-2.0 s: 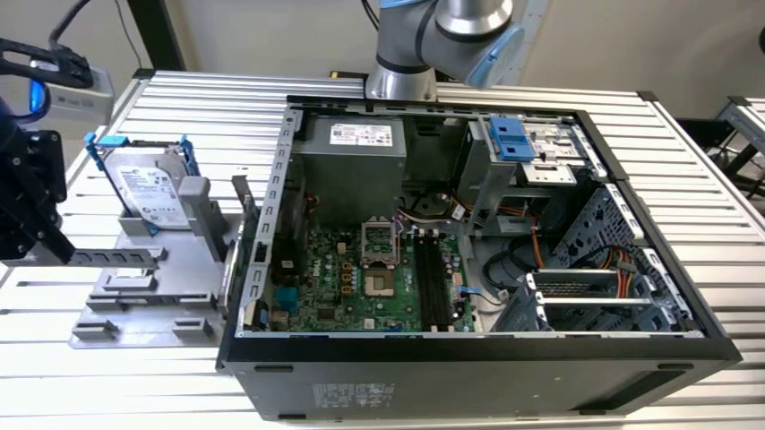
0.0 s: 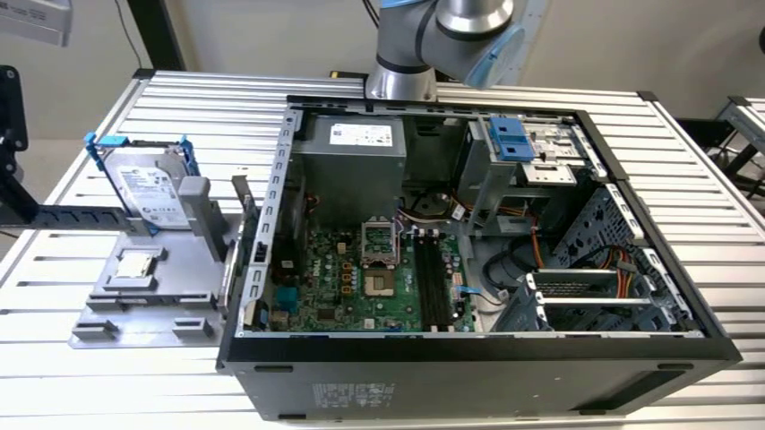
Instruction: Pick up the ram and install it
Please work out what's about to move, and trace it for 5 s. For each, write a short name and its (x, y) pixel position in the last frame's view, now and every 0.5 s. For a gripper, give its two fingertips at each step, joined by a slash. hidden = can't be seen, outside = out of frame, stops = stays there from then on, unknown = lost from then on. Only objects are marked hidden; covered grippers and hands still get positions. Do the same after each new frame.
RAM stick: (50, 217) (58, 217) (67, 217) (75, 217) (79, 217) (84, 217) (99, 217) (114, 217) (134, 217) (156, 218) (178, 218)
gripper: (25, 214)/(25, 214) (25, 214)/(25, 214) (39, 214)/(39, 214) (52, 214)/(52, 214) (58, 214)/(58, 214) (60, 214)/(60, 214) (77, 214)/(77, 214) (97, 215)/(97, 215) (117, 215)/(117, 215) (140, 215)/(140, 215) (164, 216)/(164, 216)

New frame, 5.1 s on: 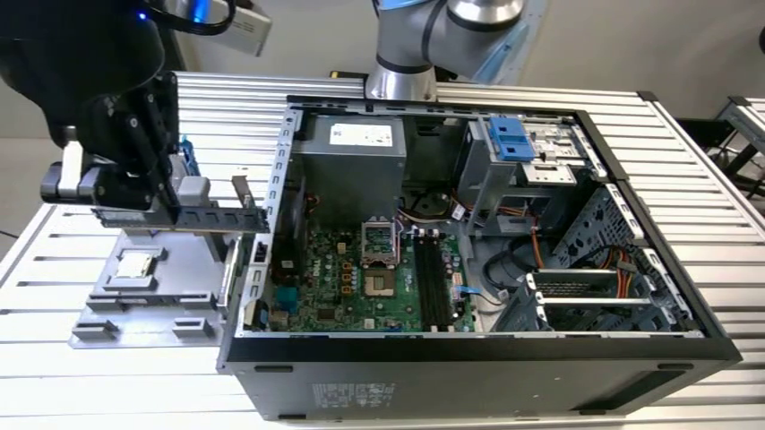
RAM stick: (183, 219) (206, 219) (229, 219) (252, 219) (274, 219) (296, 219) (318, 219) (341, 219) (367, 219) (392, 219) (417, 219)
gripper: (168, 216)/(168, 216) (191, 216)/(191, 216) (214, 216)/(214, 216) (238, 217)/(238, 217) (261, 217)/(261, 217) (284, 217)/(284, 217) (308, 218)/(308, 218) (329, 218)/(329, 218) (353, 218)/(353, 218) (380, 219)/(380, 219) (407, 219)/(407, 219)

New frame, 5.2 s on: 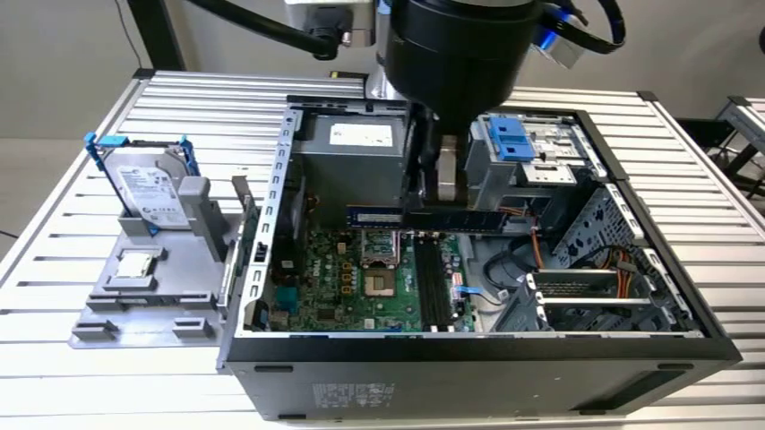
RAM stick: (427, 219) (460, 219) (487, 219) (504, 220) (507, 220) (504, 211) (498, 196) (493, 180) (489, 168) (486, 157) (483, 147)
gripper: (418, 219)/(418, 219) (445, 220)/(445, 220) (471, 220)/(471, 220) (487, 220)/(487, 220) (491, 220)/(491, 220) (489, 215)/(489, 215) (484, 198)/(484, 198) (479, 181)/(479, 181) (475, 167)/(475, 167) (472, 157)/(472, 157) (470, 150)/(470, 150)

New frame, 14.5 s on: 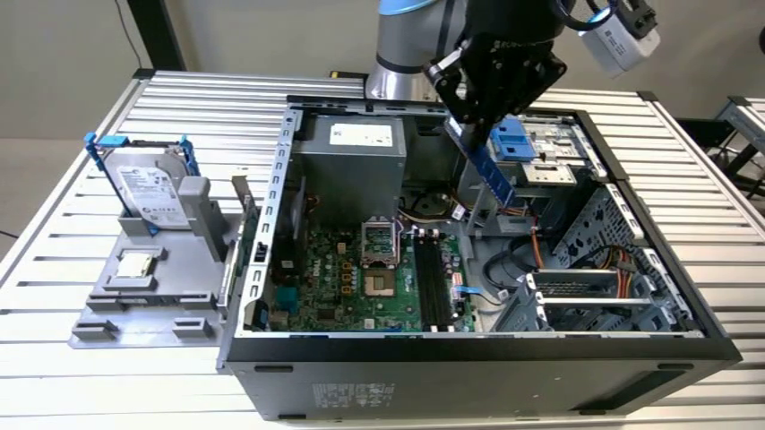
RAM stick: (478, 158) (477, 161) (477, 164) (479, 166) (481, 169) (483, 171) (483, 173) (483, 175) (483, 176) (481, 181) (478, 188)
gripper: (471, 148)/(471, 148) (470, 150)/(470, 150) (470, 152)/(470, 152) (470, 153)/(470, 153) (475, 154)/(475, 154) (479, 161)/(479, 161) (479, 162)/(479, 162) (479, 162)/(479, 162) (479, 162)/(479, 162) (478, 166)/(478, 166) (476, 173)/(476, 173)

